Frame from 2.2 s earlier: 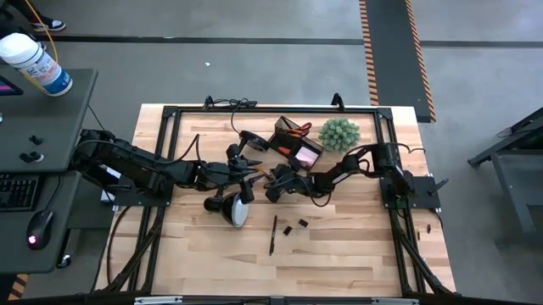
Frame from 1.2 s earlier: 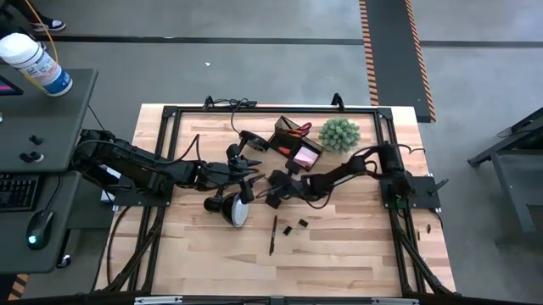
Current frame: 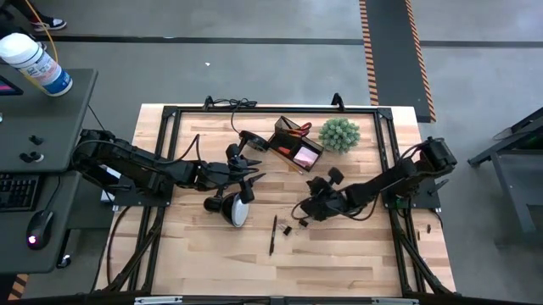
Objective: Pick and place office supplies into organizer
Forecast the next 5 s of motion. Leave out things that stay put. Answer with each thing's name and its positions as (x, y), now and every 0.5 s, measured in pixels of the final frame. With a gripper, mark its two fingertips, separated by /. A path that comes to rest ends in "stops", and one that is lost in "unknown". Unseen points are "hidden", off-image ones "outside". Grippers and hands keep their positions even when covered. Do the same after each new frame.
robot's right gripper: (307, 182)/(307, 182) (310, 183)/(313, 179) (305, 182)/(307, 178) (299, 181)/(302, 177) (301, 185)/(304, 181) (304, 186)/(307, 182) (304, 182)/(308, 178) (304, 177)/(308, 174) (303, 175)/(306, 172) (300, 174)/(303, 170) (300, 175)/(301, 174)

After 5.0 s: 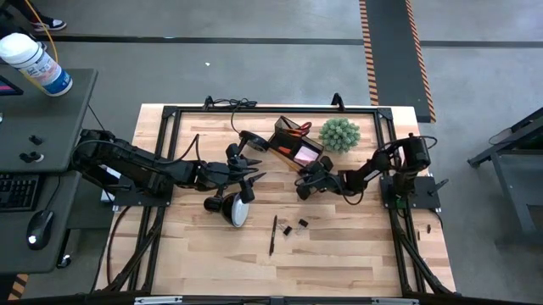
yellow pencil: (285, 161) (283, 171) (290, 173) (296, 164) (297, 168) (299, 171) stops
robot's right gripper: (300, 175)/(301, 174) (298, 185)/(298, 184) (306, 186)/(306, 186) (315, 174)/(315, 174) (314, 166)/(314, 166) (312, 178)/(312, 178) (323, 187)/(326, 182) (330, 186)/(333, 180) (324, 188)/(327, 182) (318, 188)/(321, 183) (316, 187)/(320, 182)

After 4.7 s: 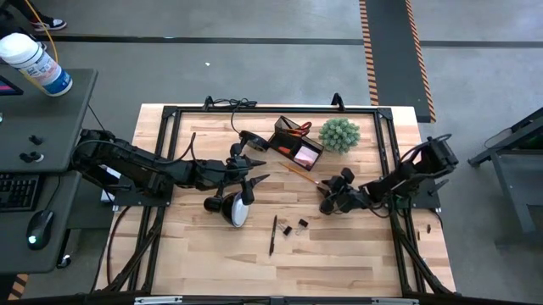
yellow pencil: (300, 173) (300, 173) (300, 172) (302, 167) (303, 162) (302, 159) (290, 165) (278, 170) (274, 171) (273, 168) (274, 163)
robot's left gripper: (267, 164)/(270, 175) (267, 164)/(270, 175) (267, 164)/(270, 175) (267, 163)/(270, 174) (266, 161)/(269, 172) (268, 156)/(272, 167) (270, 158)/(272, 170) (268, 160)/(268, 174) (268, 160)/(268, 173) (267, 163)/(267, 169) (268, 163)/(268, 164)
robot's right gripper: (317, 187)/(321, 182) (316, 187)/(319, 182) (317, 187)/(317, 186) (314, 194)/(314, 193) (316, 186)/(316, 186) (322, 173)/(323, 173) (316, 174)/(316, 174) (300, 177)/(300, 177) (296, 179)/(296, 179) (296, 177)/(296, 177) (295, 176)/(295, 174)

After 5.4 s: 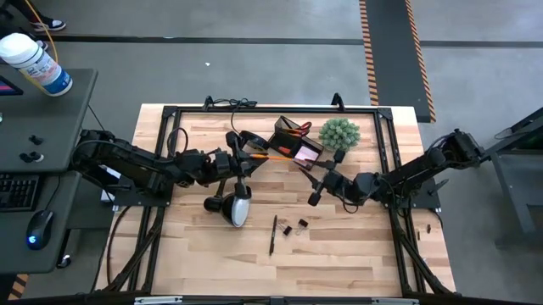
yellow pencil: (277, 158) (280, 129) (286, 121) (288, 124) (289, 126) stops
robot's left gripper: (269, 155)/(269, 155) (271, 123)/(271, 123) (293, 116)/(293, 116) (292, 118)/(292, 118) (290, 120)/(290, 120) (291, 119)/(293, 124) (294, 122)/(297, 131) (294, 153)/(295, 160) (278, 186)/(278, 193) (270, 207)/(272, 214) (269, 229)/(272, 235)
robot's right gripper: (299, 167)/(303, 160) (299, 173)/(303, 166) (300, 176)/(304, 170) (300, 178)/(303, 171) (300, 178)/(303, 171) (300, 178)/(303, 172) (302, 180)/(305, 173) (309, 189)/(312, 183) (309, 207)/(310, 200) stops

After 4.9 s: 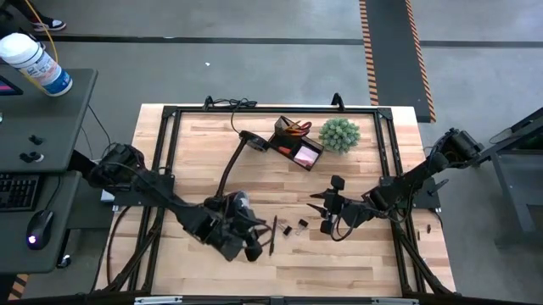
robot's left gripper: (267, 223)/(269, 229) (275, 240)/(278, 245) (277, 252)/(278, 253) (274, 254)/(274, 254) (272, 261)/(272, 261) (267, 270)/(267, 270) (266, 253)/(270, 256) (269, 246)/(274, 250) (270, 243)/(275, 246) stops
robot's right gripper: (307, 204)/(309, 197) (307, 204)/(309, 197) (307, 205)/(309, 198) (306, 212)/(307, 205) stops

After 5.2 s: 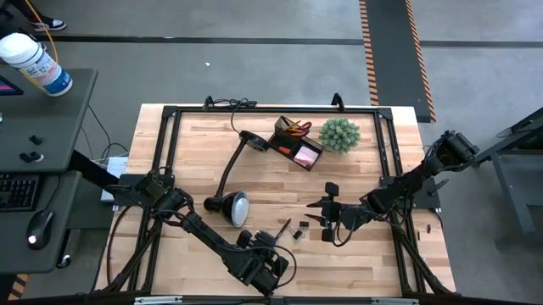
black pen: (279, 235) (278, 234) (278, 234) (278, 234) (279, 234) (279, 235) (276, 229) (269, 210) (266, 184) (279, 162) (297, 142)
robot's left gripper: (272, 244)/(272, 244) (270, 242)/(270, 242) (276, 236)/(278, 238) (276, 231)/(280, 234) (277, 233)/(280, 236) (278, 235)/(278, 235) (275, 230)/(275, 230) (268, 213)/(268, 213) (265, 189)/(265, 189) (263, 151)/(263, 151) (269, 121)/(269, 122)
robot's right gripper: (305, 215)/(305, 208) (305, 215)/(306, 208) (305, 215)/(306, 208) (305, 215)/(305, 208) (304, 215)/(305, 208) (304, 215)/(305, 208) (304, 213)/(305, 206) (305, 211)/(306, 204) (305, 210)/(306, 203) (305, 208)/(306, 201) (302, 200)/(303, 193)

